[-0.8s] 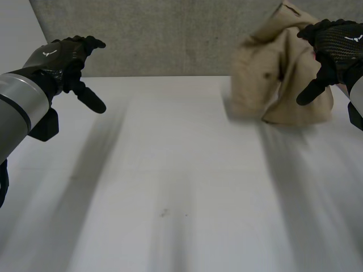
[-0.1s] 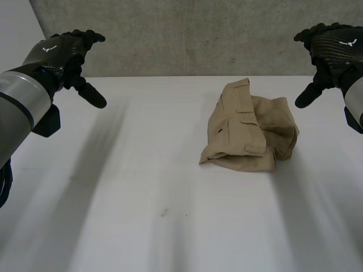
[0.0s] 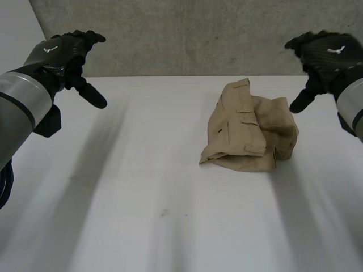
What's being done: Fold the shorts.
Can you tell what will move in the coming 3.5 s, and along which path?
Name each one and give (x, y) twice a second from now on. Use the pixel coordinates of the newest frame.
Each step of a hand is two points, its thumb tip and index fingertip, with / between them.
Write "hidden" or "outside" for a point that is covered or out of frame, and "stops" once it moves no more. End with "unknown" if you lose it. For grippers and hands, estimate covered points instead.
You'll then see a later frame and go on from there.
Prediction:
khaki shorts: (248, 130) (251, 128) (250, 131) (227, 147) (185, 137) (168, 150) (160, 172) (154, 185)
left robot hand: (105, 105)/(105, 40) (129, 126)/(126, 68) (161, 153)/(154, 106) (216, 195)/(203, 161) (157, 133)/(156, 116) (138, 159)/(143, 136) (135, 214)/(145, 178) (134, 247)/(146, 203)
right robot hand: (292, 110)/(285, 46) (255, 97)/(247, 61) (214, 84)/(204, 71) (181, 83)/(170, 68) (208, 76)/(199, 60) (222, 104)/(214, 90) (228, 141)/(222, 129) (232, 164)/(226, 153)

